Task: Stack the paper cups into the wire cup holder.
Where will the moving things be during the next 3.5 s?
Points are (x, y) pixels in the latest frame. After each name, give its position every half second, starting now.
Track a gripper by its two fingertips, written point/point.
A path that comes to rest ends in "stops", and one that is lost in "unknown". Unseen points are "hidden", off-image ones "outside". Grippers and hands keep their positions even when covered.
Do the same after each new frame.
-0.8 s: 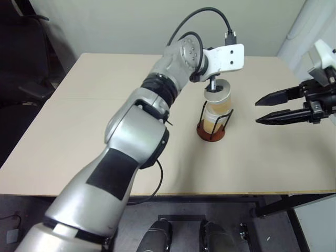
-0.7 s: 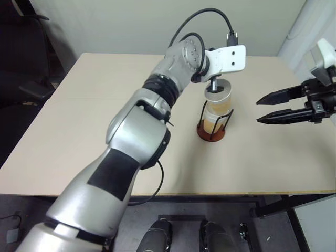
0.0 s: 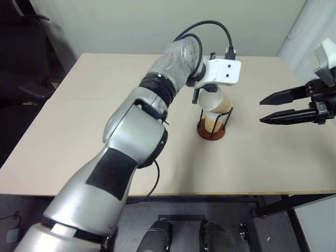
tan and white paper cup: (214, 102) (212, 101) (208, 102) (212, 101) (213, 102) (212, 108) (210, 109) (209, 110)
left gripper: (217, 91)/(217, 80) (215, 91)/(215, 79) (211, 93)/(213, 81) (208, 102)/(210, 86) (212, 99)/(209, 83) (211, 86)/(202, 69) (171, 85)/(157, 68) (130, 94)/(113, 80)
right gripper: (259, 103)/(259, 120) (259, 104)/(259, 121) (258, 108)/(259, 124) (257, 115)/(258, 132) (258, 115)/(259, 132) (258, 115)/(259, 131) (245, 113)/(245, 128) (230, 111)/(230, 126)

